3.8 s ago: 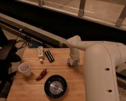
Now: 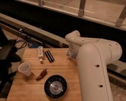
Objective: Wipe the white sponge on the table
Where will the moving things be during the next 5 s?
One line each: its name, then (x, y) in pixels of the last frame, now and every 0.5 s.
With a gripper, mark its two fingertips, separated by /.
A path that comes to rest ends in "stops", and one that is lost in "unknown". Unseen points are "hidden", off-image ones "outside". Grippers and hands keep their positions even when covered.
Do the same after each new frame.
white sponge: (70, 56) (70, 57) (70, 57) hidden hidden (79, 64) (69, 66) (61, 64) (64, 61) (70, 60) (74, 60)
robot's right gripper: (72, 57)/(76, 56) (72, 57)/(76, 56) (72, 57)/(72, 56) (79, 59)/(80, 59) (88, 62)/(88, 62) (85, 64)/(86, 64) (74, 67)/(74, 67) (64, 64)/(65, 64) (66, 61)/(67, 61) (76, 60)/(77, 60) (79, 61)/(79, 61)

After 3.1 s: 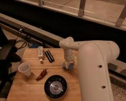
white sponge: (67, 67) (60, 63) (65, 61) (71, 60) (74, 61) (71, 63) (66, 63) (68, 61) (70, 58) (77, 58) (77, 61)
robot's right gripper: (72, 67)/(72, 67) (63, 63)/(64, 63) (68, 61)/(69, 60) (79, 61)/(79, 61) (79, 61)/(79, 61) (75, 63)/(76, 63) (70, 64)/(70, 64) (69, 60)/(70, 60) (74, 58)/(74, 58) (82, 59)/(82, 59) (83, 62)/(84, 62)

